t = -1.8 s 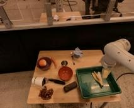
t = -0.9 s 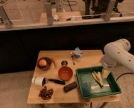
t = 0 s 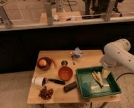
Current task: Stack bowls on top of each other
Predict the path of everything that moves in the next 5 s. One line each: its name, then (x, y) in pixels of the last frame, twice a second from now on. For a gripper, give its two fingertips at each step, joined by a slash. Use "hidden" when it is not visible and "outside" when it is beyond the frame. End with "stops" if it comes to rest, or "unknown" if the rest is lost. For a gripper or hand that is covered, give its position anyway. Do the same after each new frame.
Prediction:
robot's right gripper: (103, 78)/(99, 63) (100, 73)/(94, 59) (88, 68)/(76, 58) (84, 67)/(72, 59) (79, 63)/(64, 59) (65, 62)/(51, 63) (58, 64)/(44, 66) (56, 63)/(42, 63) (56, 61)/(43, 60) (56, 63)/(44, 62) (56, 66)/(47, 65)

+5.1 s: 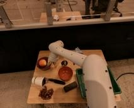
purple bowl: (44, 64) (45, 64) (43, 68) (44, 68) (46, 66) (50, 62) (58, 60) (64, 61) (66, 63) (66, 66) (66, 68)
orange-red apple: (43, 63) (44, 64) (41, 70) (42, 69) (44, 67) (49, 63) (57, 60) (62, 61) (64, 64) (64, 67) (64, 70)
robot's right gripper: (56, 66)/(47, 66) (54, 66)/(50, 66) (51, 68)/(50, 68) (51, 68)/(51, 68) (53, 65)/(52, 65) (59, 61)/(58, 61) (67, 60)/(67, 59) (72, 62)/(71, 61) (74, 64)/(74, 63) (75, 65)/(75, 65) (76, 68)/(76, 68)

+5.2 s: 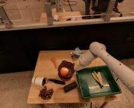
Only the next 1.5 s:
robot's right gripper: (76, 70)/(75, 69) (77, 73)/(69, 70) (79, 73)/(67, 69) (82, 72)/(71, 67)

